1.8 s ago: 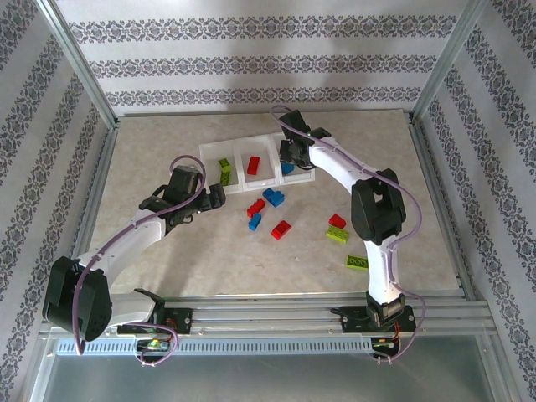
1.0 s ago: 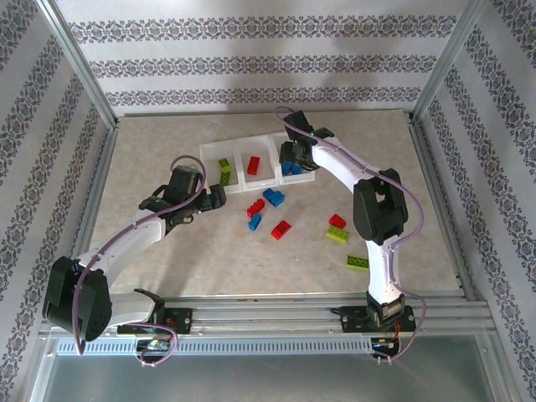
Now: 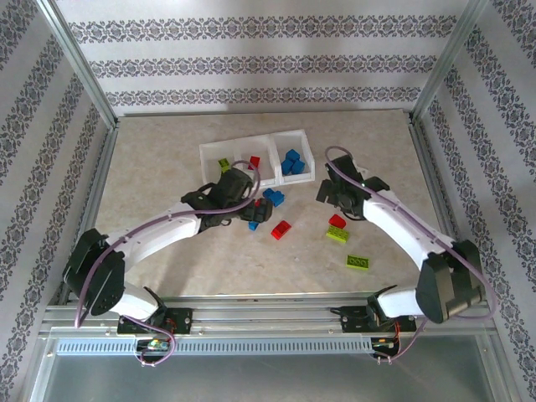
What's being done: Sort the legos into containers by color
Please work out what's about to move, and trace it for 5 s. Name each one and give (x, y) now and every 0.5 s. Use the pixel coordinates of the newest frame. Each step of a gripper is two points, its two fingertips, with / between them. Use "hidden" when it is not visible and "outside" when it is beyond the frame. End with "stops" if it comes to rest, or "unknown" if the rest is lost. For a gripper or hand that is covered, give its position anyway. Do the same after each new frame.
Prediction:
red rectangular lego brick: (281, 229) (281, 229) (281, 229) (281, 229) hidden hidden hidden hidden hidden hidden (265, 164)
robot's left gripper: (239, 201)/(267, 208) (262, 214)/(286, 226) (267, 221)/(288, 233) (270, 224)/(287, 234) (273, 228)/(286, 237) (276, 230)/(283, 235) (275, 222)/(281, 226) (265, 192)/(273, 196) (250, 162)/(258, 164) (251, 158)/(260, 160) (250, 160)/(263, 163)
robot's right gripper: (328, 194)/(357, 205) (351, 207)/(378, 224) (355, 212)/(382, 230) (357, 212)/(383, 230) (358, 211)/(384, 230) (358, 214)/(384, 233) stops

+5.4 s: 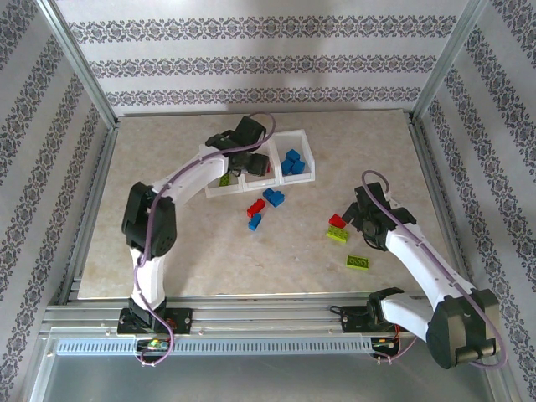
narrow red lego brick: (255, 208) (255, 208) (255, 208) (255, 208) (255, 208) (254, 208) (253, 208) hidden hidden (257, 169) (252, 173)
robot's left gripper: (242, 164)/(260, 168) (229, 188)/(250, 190) (232, 202)/(258, 207) (243, 205)/(262, 209) (249, 205)/(261, 207) (248, 206)/(257, 207) (249, 204)/(255, 205) (247, 191)/(253, 192) (253, 168)/(259, 169) (254, 165)/(259, 165) (251, 164)/(261, 166)
robot's right gripper: (353, 217)/(379, 236) (339, 214)/(367, 228) (319, 207)/(348, 214) (318, 208)/(347, 215) (319, 211)/(345, 216) (323, 214)/(347, 219) (327, 221)/(351, 226) (328, 224)/(352, 229) (331, 225)/(354, 230) (337, 218)/(359, 223) (337, 219)/(357, 224)

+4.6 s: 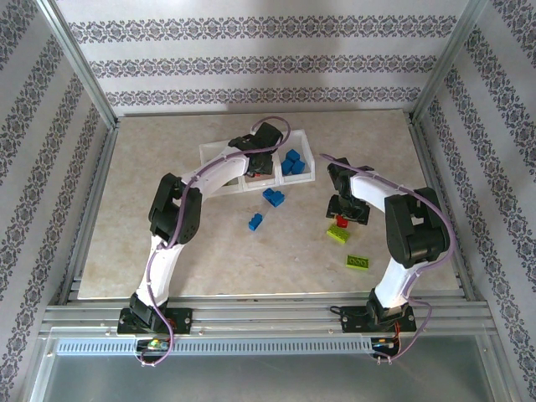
small red lego brick: (342, 220) (342, 220) (342, 221) (338, 218) (333, 214) (331, 212) hidden hidden (265, 175) stops
robot's left gripper: (254, 165)/(259, 166) (251, 164)/(261, 166) (246, 162)/(262, 164) (228, 159)/(259, 162) (208, 164)/(240, 164) (182, 180)/(213, 173) (176, 189)/(205, 180) (175, 192)/(204, 183) stops
robot's right gripper: (337, 217)/(358, 222) (337, 220)/(357, 225) (336, 221)/(355, 226) (336, 219)/(350, 223) (337, 220)/(343, 221) (314, 197)/(321, 198) (280, 166)/(289, 165) (266, 157)/(275, 156) (260, 158)/(271, 156) (257, 159)/(268, 157) (268, 177)/(289, 174)

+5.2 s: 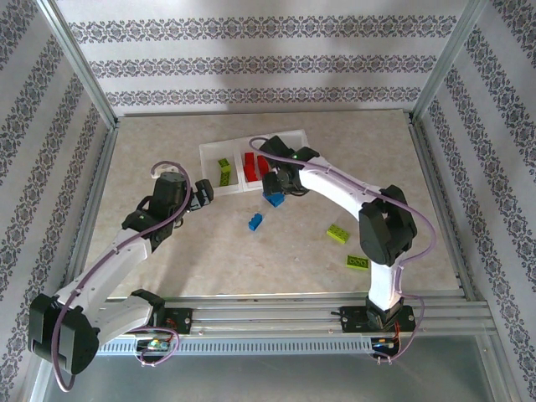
blue square lego brick: (276, 199) (276, 199) (276, 199) (276, 199) (287, 199) (289, 199) (290, 199) (291, 193) hidden (288, 152) (284, 151)
robot's right gripper: (272, 189)/(295, 186) (269, 200)/(290, 198) (268, 195)/(289, 195) (270, 197)/(288, 198) (281, 203)/(296, 203) (281, 199)/(294, 200) (285, 199)/(294, 199) (290, 183)/(299, 183) (290, 155)/(299, 156) (286, 146)/(297, 148) (282, 148)/(295, 150)

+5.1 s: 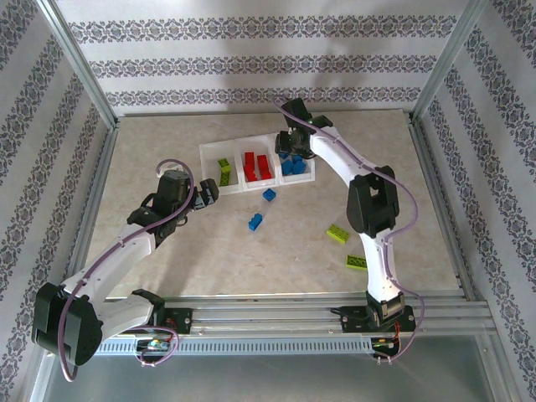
robot's right gripper: (282, 149)/(297, 150) (268, 177)/(297, 176) (263, 198)/(288, 195) (261, 197)/(279, 193) (260, 197)/(274, 193) (257, 200)/(268, 197) (255, 200)/(265, 197) (264, 202)/(272, 201) (276, 180)/(284, 179) (293, 156)/(301, 156) (289, 158)/(301, 158)

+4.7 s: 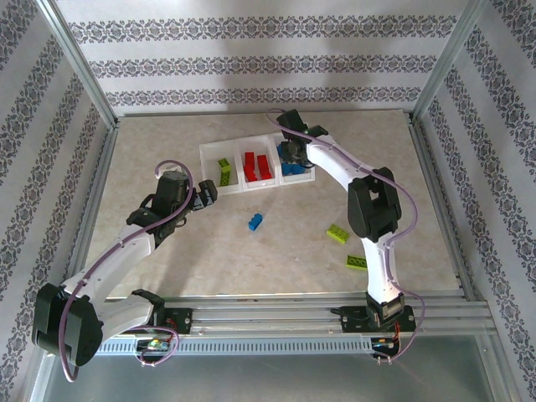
robot's left gripper: (182, 197)/(209, 188) (183, 196)/(210, 187) (191, 200)/(219, 194) (214, 207)/(241, 207) (237, 218)/(260, 222) (246, 219)/(263, 224) (250, 221)/(258, 223) (264, 198)/(270, 200) (282, 151)/(288, 152) (280, 138)/(286, 139) (280, 144)/(288, 146)
robot's right gripper: (292, 157)/(301, 157) (287, 155)/(301, 156) (291, 151)/(316, 152) (315, 166)/(348, 167) (352, 189)/(384, 201) (356, 198)/(385, 212) (354, 202)/(382, 217) (359, 205)/(384, 223) (360, 210)/(386, 228) (360, 216)/(386, 235) (362, 225)/(388, 243)

